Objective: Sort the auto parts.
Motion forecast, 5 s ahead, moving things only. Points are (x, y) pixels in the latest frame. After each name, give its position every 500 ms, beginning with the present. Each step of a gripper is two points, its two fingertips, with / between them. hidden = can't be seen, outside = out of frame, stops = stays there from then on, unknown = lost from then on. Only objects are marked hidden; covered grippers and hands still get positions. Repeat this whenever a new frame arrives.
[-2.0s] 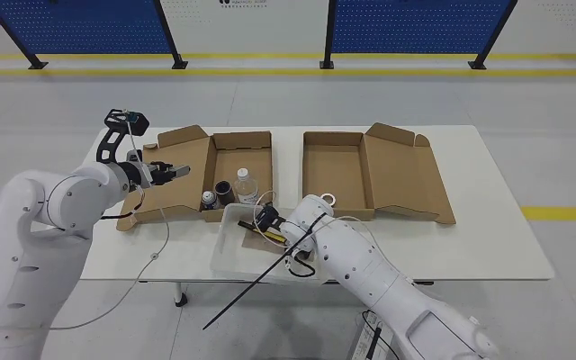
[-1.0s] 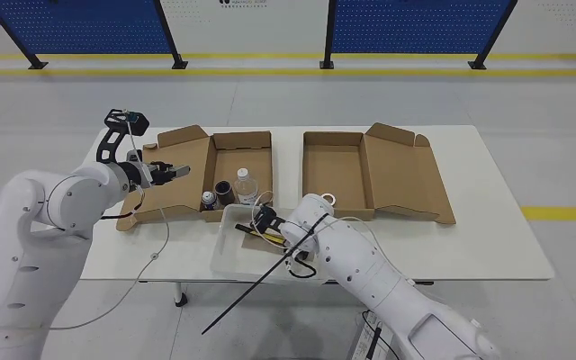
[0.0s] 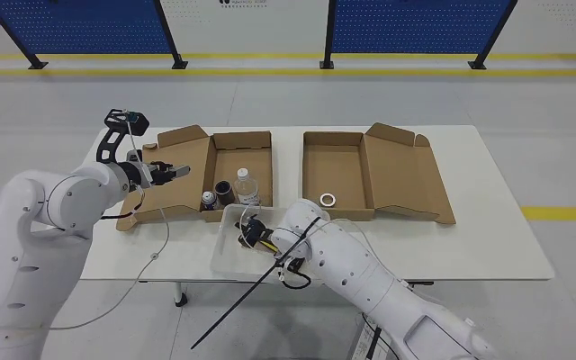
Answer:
yellow and black utility knife: (265, 242) (264, 242) (264, 242) (264, 242) (263, 242) (258, 242) (254, 239) (252, 233) (250, 226) (252, 212) (253, 200)
robot's right gripper: (279, 268)/(289, 249) (276, 261)/(289, 242) (277, 260)/(290, 243) (277, 262)/(290, 245) (278, 262)/(287, 250) (271, 258)/(279, 248) (263, 259)/(271, 249) (264, 257)/(273, 247) (267, 251)/(275, 242) (267, 241)/(275, 233) (265, 234)/(272, 227)

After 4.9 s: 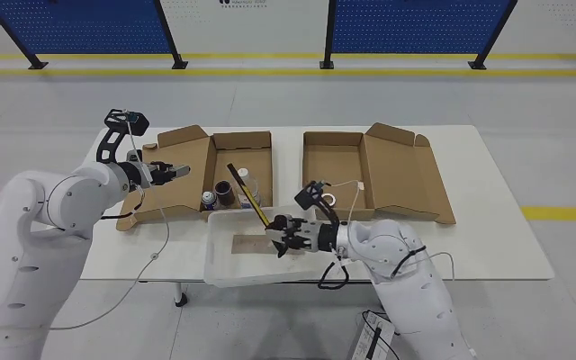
yellow and black utility knife: (253, 202) (251, 193) (251, 192) (251, 191) (265, 175) (325, 161) (355, 160) (351, 167) (347, 174) (344, 181) (344, 181)
robot's right gripper: (265, 235)/(272, 228) (263, 233)/(267, 226) (263, 233)/(266, 225) (263, 230)/(267, 223) (273, 214)/(279, 208) (323, 186)/(334, 186) (351, 181)/(363, 181) (350, 181)/(361, 181) (344, 187)/(356, 187) (330, 181)/(365, 181) (323, 170)/(369, 169)

